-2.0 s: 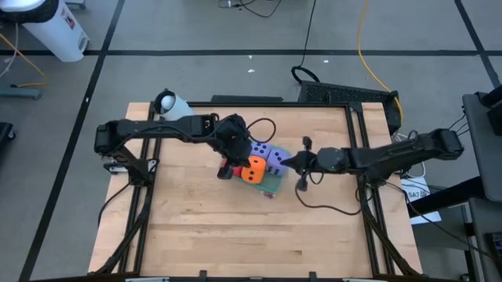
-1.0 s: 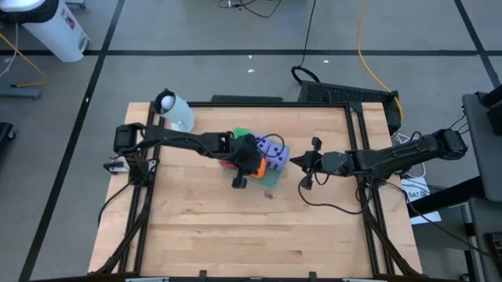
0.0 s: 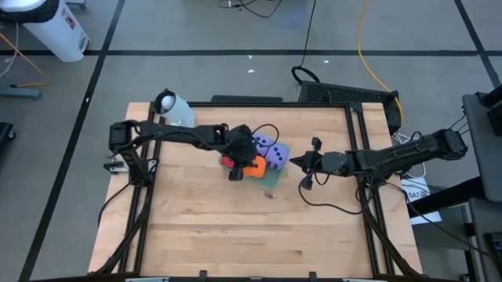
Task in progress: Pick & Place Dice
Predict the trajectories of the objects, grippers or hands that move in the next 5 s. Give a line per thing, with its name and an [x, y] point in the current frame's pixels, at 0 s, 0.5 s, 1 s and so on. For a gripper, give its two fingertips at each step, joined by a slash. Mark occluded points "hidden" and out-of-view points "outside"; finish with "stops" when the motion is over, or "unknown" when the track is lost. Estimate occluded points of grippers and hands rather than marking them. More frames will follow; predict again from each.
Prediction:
large red die: [232, 158] [233, 157] [233, 157] [234, 158] [238, 161] [241, 161] [242, 166] stops
robot's left gripper: [250, 167]/[250, 167] [245, 165]/[244, 165] [236, 147]/[236, 147] [214, 148]/[214, 148] [226, 161]/[226, 161] [232, 163]/[232, 163] [231, 169]/[231, 169] [221, 167]/[221, 168] [216, 155]/[216, 155] [205, 158]/[205, 158] [205, 160]/[205, 161]
robot's right gripper: [290, 159]/[290, 159] [289, 162]/[289, 162] [290, 162]/[290, 162] [293, 173]/[293, 173] [291, 166]/[291, 166] [291, 159]/[291, 159] [290, 156]/[290, 156] [294, 155]/[294, 155] [297, 156]/[297, 156] [293, 166]/[293, 166] [283, 185]/[283, 183]

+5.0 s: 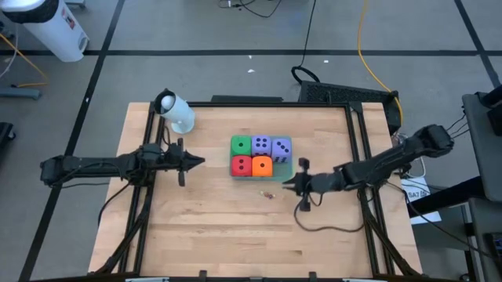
teal plastic tray: [261, 158] [262, 158] [262, 158] [263, 159] [264, 157] [263, 153] [262, 151] [261, 148] stops
large orange die: [262, 166] [262, 166] [263, 166] [264, 166] [265, 165] [266, 160] [265, 157] [265, 154] stops
large red die: [242, 166] [242, 166] [242, 166] [243, 166] [245, 166] [246, 163] [246, 162] [246, 159] [246, 159] [246, 157] [246, 154]
large green die: [241, 146] [241, 146] [241, 146] [242, 146] [242, 146] [240, 144] [239, 143] [238, 141] [238, 141] [239, 139] [240, 136]
large purple die: [261, 145] [262, 145] [262, 145] [263, 145] [263, 144] [261, 141] [259, 138] [258, 136] stops
large purple die: [282, 150] [282, 150] [282, 150] [283, 150] [283, 147] [281, 141] [279, 138] [278, 134] stops
robot's left gripper: [205, 160]/[205, 161] [205, 158]/[205, 159] [205, 155]/[205, 156] [205, 155]/[205, 157] [205, 155]/[205, 157] [205, 155]/[205, 157] [205, 155]/[205, 156] [207, 169]/[207, 169] [223, 185]/[223, 185] [244, 182]/[244, 182] [248, 170]/[248, 170]
robot's right gripper: [283, 185]/[283, 183] [273, 204]/[273, 196] [272, 198]/[271, 191] [274, 200]/[273, 192] [269, 193]/[269, 186] [269, 179]/[271, 172] [265, 180]/[265, 173] [264, 174]/[265, 167] [276, 173]/[276, 172] [281, 173]/[281, 173] [281, 178]/[281, 178]

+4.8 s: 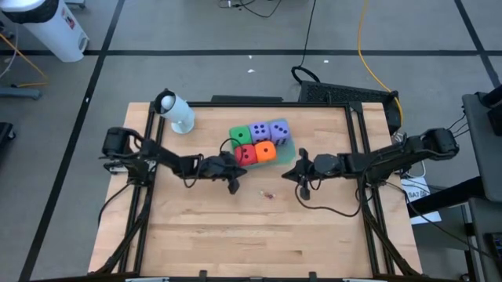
robot's left gripper: [247, 173]/[247, 173] [247, 175]/[247, 175] [218, 169]/[218, 170] [212, 170]/[212, 170] stops
robot's right gripper: [281, 176]/[281, 175] [277, 193]/[277, 189] [275, 200]/[274, 192] [273, 199]/[273, 191] [273, 200]/[273, 194] [274, 198]/[274, 196] [276, 195]/[276, 193] [279, 196]/[279, 193] [279, 198]/[279, 192] [282, 198]/[281, 190] [283, 186]/[283, 184]

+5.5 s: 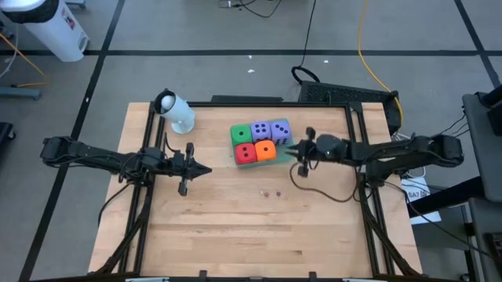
tiny pink die: [278, 194] [278, 194] [278, 194] [278, 194] [278, 194] [278, 194] [278, 194] [278, 194] [284, 185] [293, 170] [304, 162]
robot's right gripper: [285, 152]/[285, 149] [279, 149]/[281, 143] [277, 151]/[279, 142] [278, 177]/[278, 176] [277, 198]/[277, 195] [278, 204]/[276, 191] [278, 198]/[277, 190] [279, 192]/[279, 190] [276, 191]/[275, 189] [291, 171]/[291, 168] [303, 162]/[303, 160]

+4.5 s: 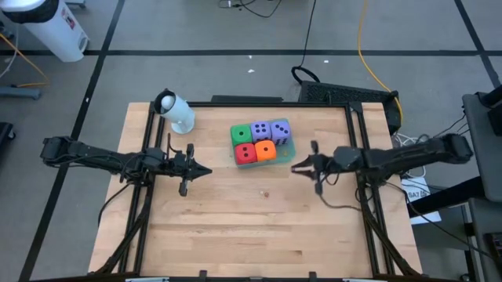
tiny pink die: [293, 170] [304, 162] [296, 153] hidden hidden hidden hidden hidden hidden hidden hidden
robot's right gripper: [291, 171]/[291, 168] [303, 162]/[303, 160] [295, 153]/[296, 150] [284, 151]/[285, 149] [282, 153]/[283, 148] [280, 152]/[282, 144] [282, 150]/[283, 148] [280, 154]/[280, 142] [282, 156]/[283, 145] [279, 154]/[280, 151] [280, 158]/[283, 145]

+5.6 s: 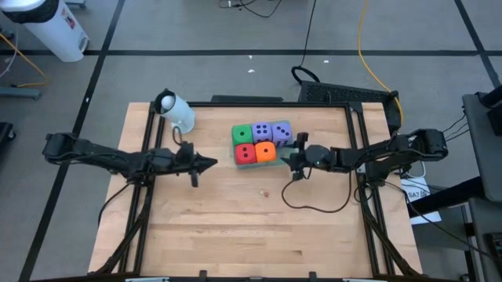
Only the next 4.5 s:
robot's left gripper: [217, 161]/[217, 162] [250, 166]/[250, 166] [281, 161]/[281, 161] [285, 160]/[285, 160] [283, 154]/[283, 155] [255, 163]/[255, 163] [217, 175]/[217, 175] [210, 162]/[210, 162] stops
robot's right gripper: [280, 156]/[281, 145] [280, 157]/[283, 143] [279, 154]/[282, 140] [279, 154]/[282, 140] [278, 153]/[282, 139] [284, 167]/[286, 153] [281, 186]/[280, 173] [274, 201]/[275, 191] [264, 202]/[268, 191] [266, 199]/[270, 189]

